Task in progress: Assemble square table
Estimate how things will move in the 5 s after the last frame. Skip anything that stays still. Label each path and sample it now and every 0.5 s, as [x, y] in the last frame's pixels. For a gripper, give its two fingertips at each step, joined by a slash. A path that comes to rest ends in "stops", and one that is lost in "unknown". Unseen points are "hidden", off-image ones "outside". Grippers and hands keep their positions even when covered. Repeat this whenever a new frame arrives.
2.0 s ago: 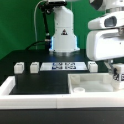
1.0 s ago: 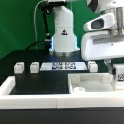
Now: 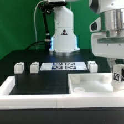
gripper: [117, 74]/outside [114, 73]/outside [108, 74]/outside [109, 75]/outside [110, 75]/outside [116, 75]/outside [115, 75]/outside [114, 74]/outside [116, 73]/[123, 76] [112, 73]/outside [107, 75]/outside

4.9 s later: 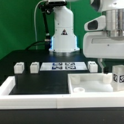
gripper: [108, 74]/outside [108, 75]/outside [108, 76]/outside [114, 75]/outside [113, 75]/outside [114, 75]/[123, 76] [115, 74]/[122, 77] [114, 74]/[123, 78] [110, 74]/outside [110, 75]/outside [109, 76]/outside

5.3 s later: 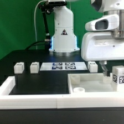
gripper: [109, 76]/outside [114, 76]/outside [115, 75]/outside [115, 75]/outside [117, 74]/[122, 77] [114, 74]/outside [111, 75]/outside [111, 75]/outside [112, 76]/outside [116, 76]/outside [113, 76]/outside

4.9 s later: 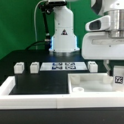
white table leg: [119, 80] [118, 80] [117, 79] [115, 79] stops
white square tabletop: [96, 84] [95, 84] [95, 84] [93, 83] stops
gripper: [114, 76]/outside [108, 76]/outside [104, 71]/outside [99, 65]/[123, 65] [96, 65]/[119, 64] [94, 63]/[115, 62] [89, 60]/[108, 59] [88, 60]/[106, 59] [88, 61]/[105, 60] [87, 61]/[103, 60] [86, 62]/[102, 61]

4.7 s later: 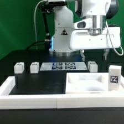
white table leg: [93, 67] [93, 67] [93, 67] [93, 67] [93, 67] [93, 67] [92, 67] [92, 67] [91, 65] [88, 57] [88, 54]
gripper: [87, 61]/[103, 60] [86, 62]/[102, 61] [86, 62]/[102, 61] [85, 63]/[100, 62] [83, 63]/[98, 62] [85, 64]/[100, 64] [84, 67]/[99, 67] [88, 67]/[95, 67] [87, 67]/[94, 67] [83, 52]/[91, 52] [84, 54]/[91, 54]

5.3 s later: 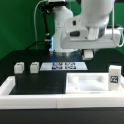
white table leg: [88, 54] [87, 52] [87, 51] [83, 47] [78, 52] [76, 54] [75, 56] [73, 60] [73, 63] [73, 69] [75, 72]
gripper: [83, 54]/[91, 54] [86, 44]/[94, 44] [83, 49]/[91, 48] [78, 45]/[87, 45] [72, 49]/[82, 49] [68, 52]/[78, 52] [71, 52]/[81, 52] [68, 56]/[78, 57] [66, 61]/[76, 61] [65, 66]/[76, 66] [69, 69]/[79, 69]

